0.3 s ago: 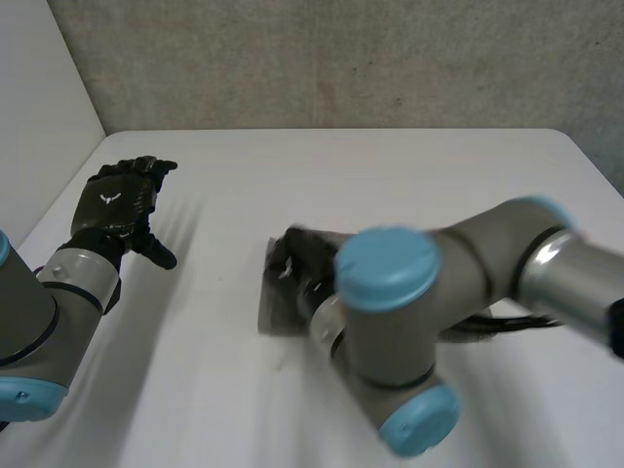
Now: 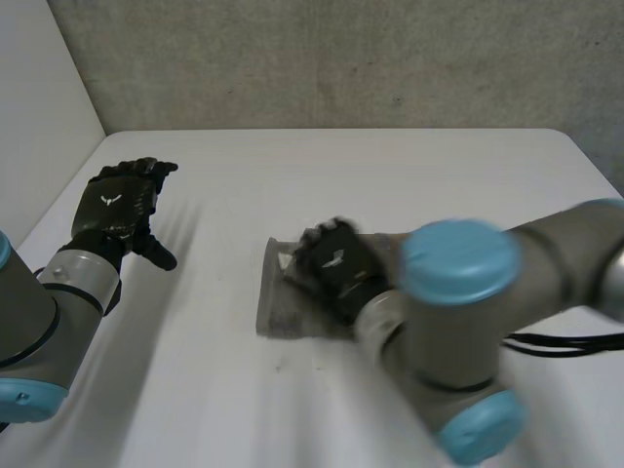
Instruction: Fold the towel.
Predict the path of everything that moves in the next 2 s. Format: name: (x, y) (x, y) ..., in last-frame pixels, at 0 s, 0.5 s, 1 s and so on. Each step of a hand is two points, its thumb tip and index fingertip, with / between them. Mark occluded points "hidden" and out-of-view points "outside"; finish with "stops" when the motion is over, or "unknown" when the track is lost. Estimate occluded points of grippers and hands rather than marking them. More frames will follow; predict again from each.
gray towel: (372, 287) (365, 281) (355, 279) (340, 290) (342, 290)
left robot hand: (172, 265)/(176, 167) (179, 266)/(185, 167) (191, 255)/(198, 153) (232, 232)/(243, 124) (295, 324)/(311, 236)
right robot hand: (289, 277)/(296, 255) (305, 279)/(305, 255) (318, 282)/(308, 249) (334, 296)/(310, 228) (397, 309)/(373, 225)

